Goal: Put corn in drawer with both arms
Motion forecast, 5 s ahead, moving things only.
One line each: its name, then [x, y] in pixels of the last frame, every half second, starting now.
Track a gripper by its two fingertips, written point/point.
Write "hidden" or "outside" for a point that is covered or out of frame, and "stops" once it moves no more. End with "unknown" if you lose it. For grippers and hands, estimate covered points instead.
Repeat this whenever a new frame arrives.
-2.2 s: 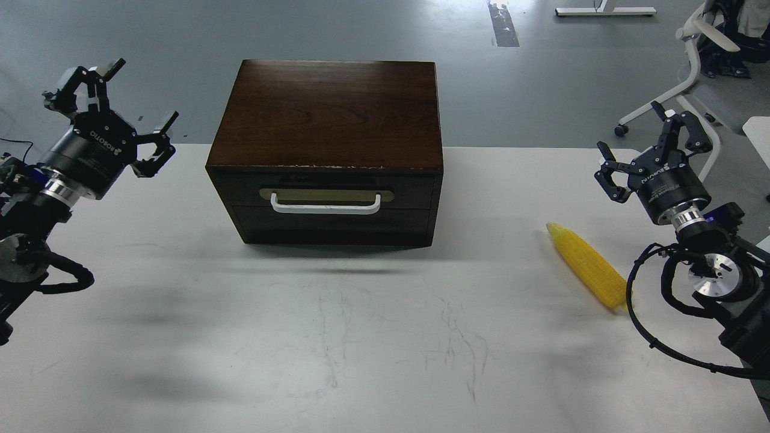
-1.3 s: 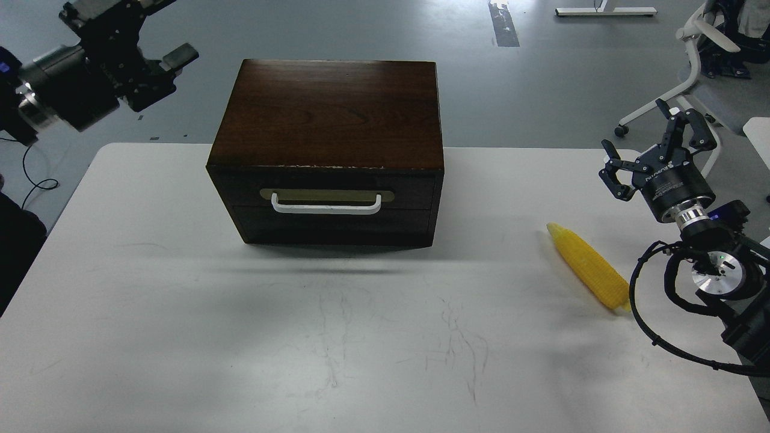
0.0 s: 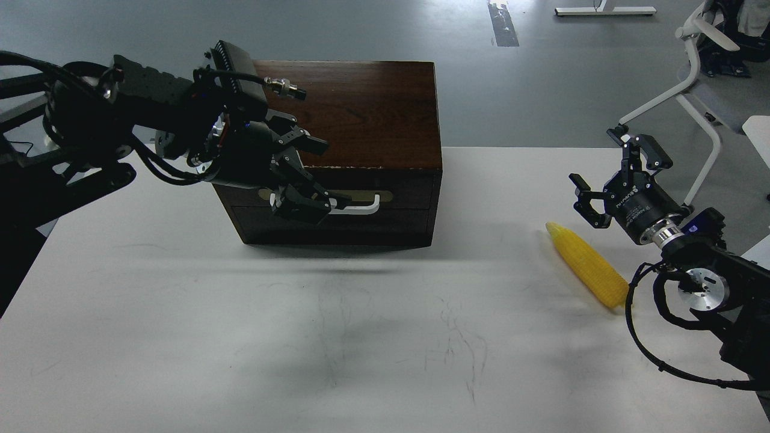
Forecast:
robot's left gripper: [346, 209]/[326, 160] [326, 244]/[317, 189] [314, 255]/[308, 200] [313, 246]/[306, 193] [311, 249]/[304, 196] [316, 252]/[310, 200] [313, 255]/[307, 204] [318, 260]/[313, 209] [320, 260]/[315, 209] [322, 265]/[318, 214] [336, 289]/[337, 235]

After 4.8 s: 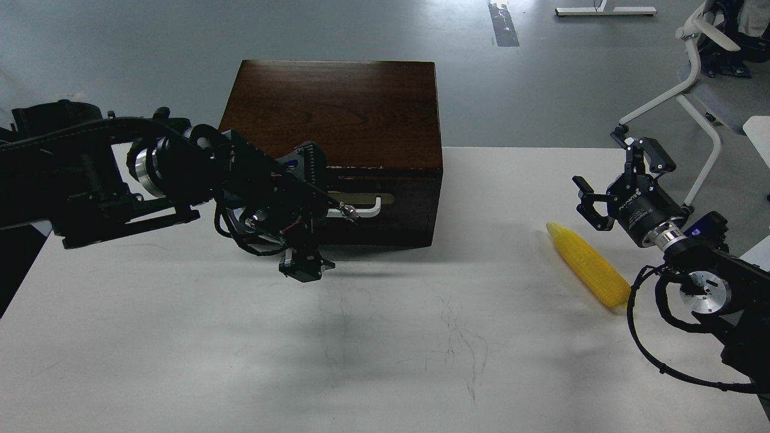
dark wooden drawer with white handle: [325, 196] [324, 206] [323, 212] [321, 218] stops
robot's left gripper: [328, 274]/[326, 222] [339, 294]/[341, 239] [337, 301]/[340, 245] [337, 319]/[344, 260] [343, 327]/[351, 266] [350, 327]/[358, 265] [423, 208]/[398, 164] outside [129, 53]/[162, 107] [134, 60]/[173, 111] [126, 52]/[169, 103]
robot's right gripper: [614, 137]/[578, 177] [614, 137]/[578, 177] [614, 137]/[579, 177] [614, 137]/[578, 177] [616, 137]/[581, 177] [616, 137]/[581, 177] [616, 137]/[581, 177] [617, 139]/[582, 179] [609, 129]/[578, 171] [579, 148]/[606, 169] [586, 256]/[623, 244]

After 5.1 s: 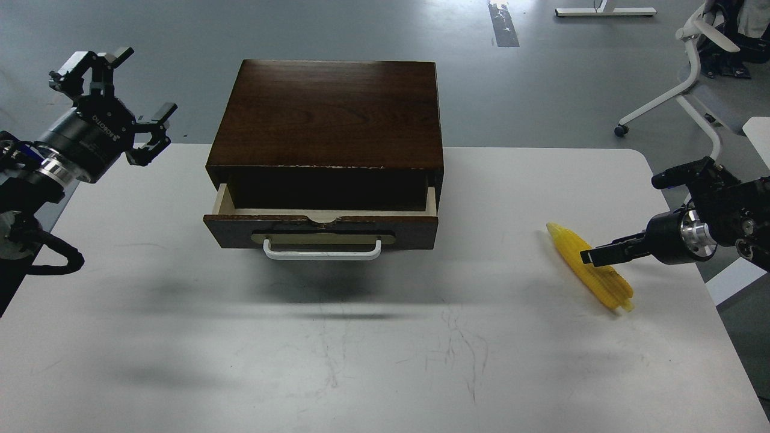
yellow corn cob: [590, 267] [582, 234] [573, 190] [530, 127] [367, 130] [320, 185] [319, 184] [329, 185] [333, 184] [334, 184] [351, 205]
robot's left gripper: [126, 52]/[169, 103] [125, 49]/[168, 100] [122, 47]/[167, 98] [119, 42]/[165, 93] [114, 39]/[161, 90] [111, 36]/[159, 88] [109, 34]/[157, 86] [105, 33]/[154, 85] stops
robot's right gripper: [585, 258]/[622, 246] [580, 274]/[602, 265] [591, 261]/[591, 261] [531, 118]/[532, 117] [384, 131]/[385, 130] [341, 197]/[341, 195] [344, 192]/[344, 189] [353, 196]/[355, 186] [355, 204]/[359, 176] [356, 207]/[361, 172] [356, 208]/[362, 169]

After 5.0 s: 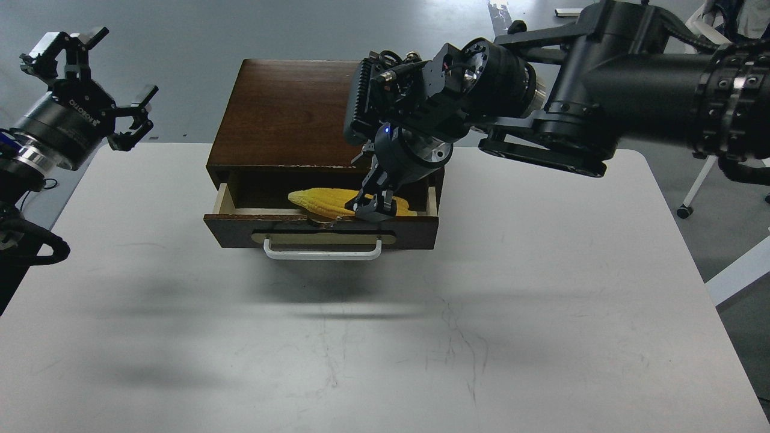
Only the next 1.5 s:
robot's right gripper: [356, 208]/[363, 169] [345, 162]/[363, 119] outside/[420, 12] outside/[528, 54]

